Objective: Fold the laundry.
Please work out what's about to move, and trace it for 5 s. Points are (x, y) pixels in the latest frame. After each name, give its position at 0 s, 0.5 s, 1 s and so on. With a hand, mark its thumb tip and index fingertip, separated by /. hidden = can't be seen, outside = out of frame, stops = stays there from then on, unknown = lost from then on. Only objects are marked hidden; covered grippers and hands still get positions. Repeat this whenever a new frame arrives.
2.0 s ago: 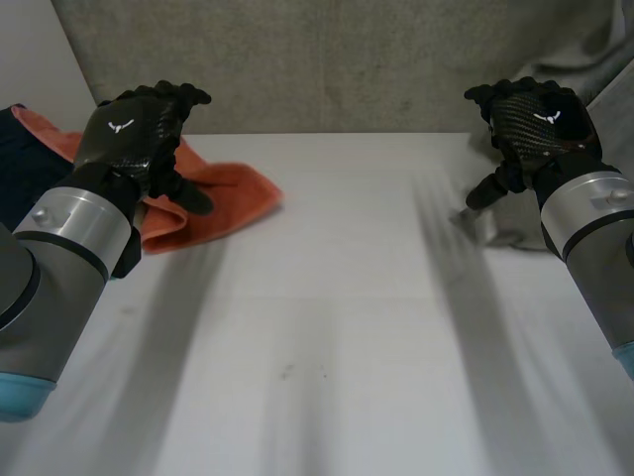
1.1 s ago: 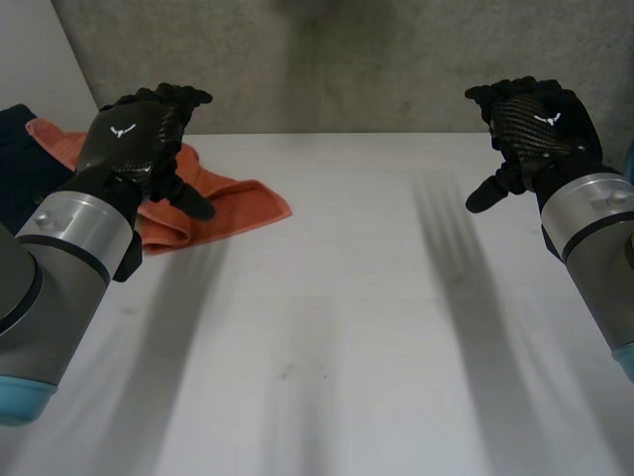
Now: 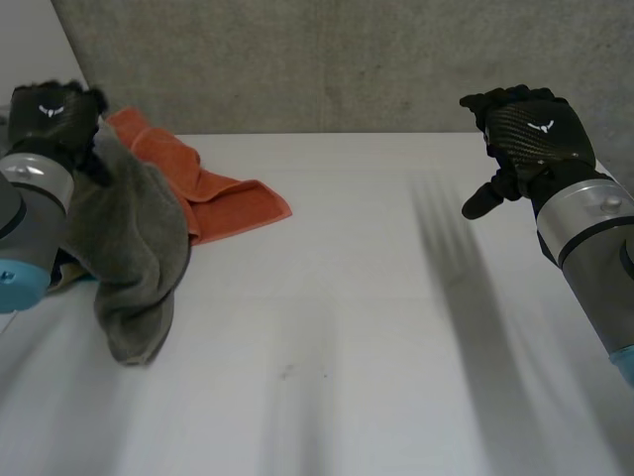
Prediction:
grey towel: (104, 223) (104, 223) (107, 222) (171, 220) (382, 237) (385, 284) (385, 301) (381, 297) (386, 236) (387, 190) (388, 247)
left robot hand: (108, 182)/(105, 103) (91, 179)/(96, 123) (112, 180)/(120, 106) (169, 149)/(184, 114) (361, 212)/(375, 173) (311, 282)/(350, 218) (296, 318)/(345, 245) (305, 330)/(354, 259) (277, 256)/(316, 190) (245, 166)/(271, 104) (245, 213)/(268, 131)
right robot hand: (466, 214)/(462, 101) (471, 216)/(467, 104) (478, 209)/(472, 95) (486, 203)/(483, 88) (513, 204)/(511, 90) (501, 307)/(469, 211) (483, 336)/(450, 269) (462, 315)/(447, 286) (512, 214)/(491, 173) (572, 155)/(544, 97) (511, 206)/(489, 128)

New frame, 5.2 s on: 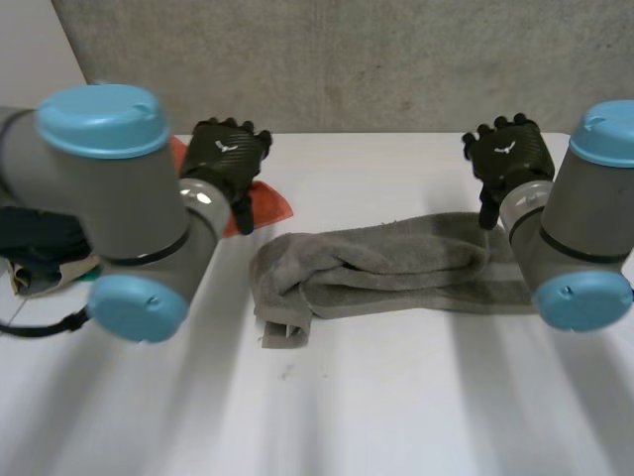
grey towel: (388, 270) (388, 270) (372, 248) (376, 270) (383, 295) (376, 296) (374, 284) (378, 280) (389, 299) (390, 301) (391, 304)
left robot hand: (246, 232)/(267, 142) (281, 309)/(295, 242) (248, 237)/(260, 196) (218, 229)/(229, 198) (227, 268)/(251, 230) (250, 296)/(295, 241) (267, 252)/(287, 228) (220, 219)/(238, 187) (191, 264)/(211, 224) (188, 317)/(212, 276) (185, 370)/(212, 328)
right robot hand: (486, 226)/(467, 140) (375, 327)/(348, 261) (424, 249)/(403, 207) (511, 219)/(485, 186) (517, 242)/(488, 202) (474, 266)/(443, 212) (488, 225)/(468, 194) (552, 206)/(524, 176) (594, 257)/(561, 226) (608, 293)/(577, 261) (622, 328)/(592, 296)

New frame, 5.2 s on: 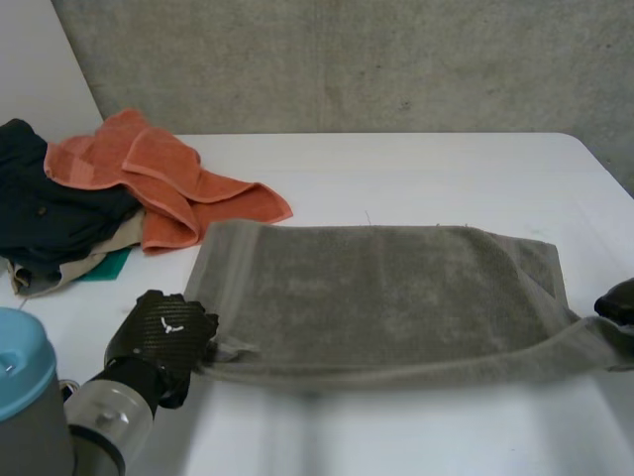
grey towel: (391, 305) (401, 280) (386, 273) (386, 273) (385, 269) (385, 267) (386, 270) (385, 271) (378, 276) (376, 280) (368, 280)
left robot hand: (183, 392)/(212, 349) (248, 243)/(256, 218) (260, 220)/(273, 175) (228, 219)/(268, 152) (233, 226)/(265, 175) (236, 228)/(262, 183) (233, 226)/(259, 153) (241, 269)/(268, 184) (226, 263)/(253, 171) (258, 267)/(291, 173) (294, 284)/(329, 192)
right robot hand: (627, 342)/(598, 310) (595, 274)/(579, 244) (570, 259)/(559, 187) (567, 232)/(544, 159) (561, 233)/(548, 188) (560, 230)/(554, 196) (581, 232)/(573, 164) (548, 308)/(541, 281) (393, 313)/(381, 285) (365, 319)/(341, 268) (418, 318)/(386, 249)

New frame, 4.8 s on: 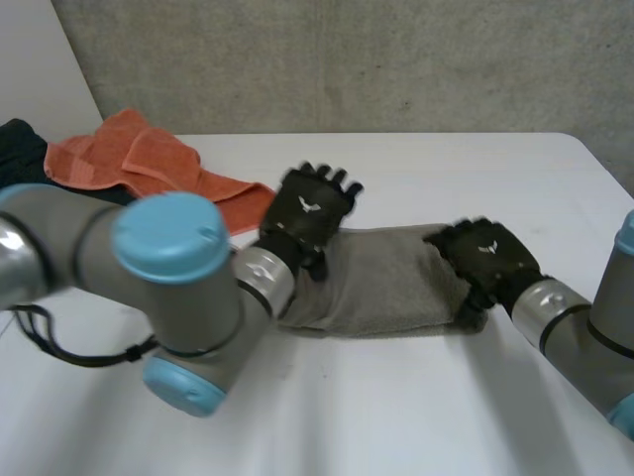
grey towel: (378, 281) (352, 279) (345, 284) (345, 289) (341, 292) (338, 294) (342, 293) (372, 276) (495, 214) (589, 199) (599, 202)
left robot hand: (319, 278)/(360, 188) (256, 293)/(284, 198) (288, 273)/(311, 176) (322, 264)/(350, 167) (314, 276)/(349, 181) (306, 289)/(349, 196) (304, 294)/(350, 200) (313, 287)/(360, 191) (355, 264)/(410, 155) (391, 272)/(457, 157) (375, 256)/(435, 140)
right robot hand: (463, 323)/(427, 239) (352, 311)/(326, 263) (364, 281)/(348, 212) (392, 277)/(382, 193) (376, 298)/(369, 230) (360, 318)/(357, 266) (366, 327)/(364, 279) (409, 310)/(407, 260) (537, 234)/(536, 186) (619, 220)/(624, 178) outside

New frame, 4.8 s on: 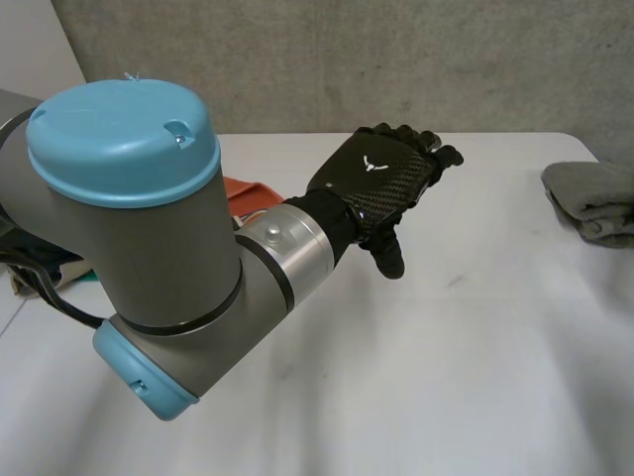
orange towel: (163, 180) (163, 180) (163, 182) (257, 219) (367, 329) (367, 329) (369, 325) (417, 266) (436, 262) (411, 252) (397, 228)
left robot hand: (394, 276)/(461, 161) (347, 226)/(397, 110) (217, 215)/(246, 158) (261, 205)/(279, 169) (348, 290)/(390, 195) (307, 429)/(345, 328) (334, 426)/(373, 363) (299, 308)/(335, 238) (279, 249)/(309, 183) (273, 194)/(295, 139) (228, 155)/(243, 109)
right robot hand: outside (558, 194)/(541, 106) (512, 293)/(473, 205) (511, 304)/(470, 211) (532, 282)/(500, 184) (445, 369)/(399, 285) (443, 310)/(431, 275) (516, 178)/(505, 139) (503, 193)/(494, 106) (507, 343)/(481, 253) (579, 232)/(558, 189)

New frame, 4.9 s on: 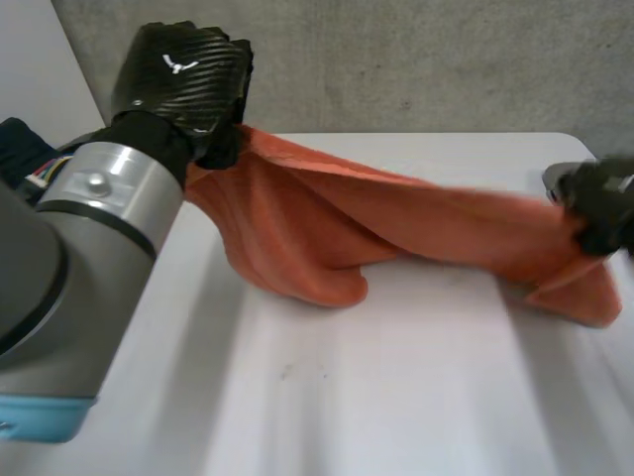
orange towel: (391, 223) (419, 250) (433, 264) (451, 207) (428, 235) (418, 259) (383, 78) (372, 214) (373, 221) (378, 242) (394, 305)
left robot hand: (228, 162)/(242, 119) (230, 129)/(248, 69) (258, 170)/(284, 83) (338, 276)/(364, 207) (261, 243)/(282, 201) (229, 313)/(252, 281) outside (223, 262)/(239, 220) (204, 266)/(220, 220) (189, 276)/(207, 229) (187, 304)/(213, 265)
right robot hand: (582, 244)/(562, 200) (564, 183)/(544, 145) (536, 150)/(513, 112) (562, 58)/(540, 26) (585, 140)/(558, 99) (562, 289)/(516, 253) outside (495, 245)/(473, 206) (545, 264)/(527, 231) (588, 283)/(569, 253) (604, 300)/(561, 263)

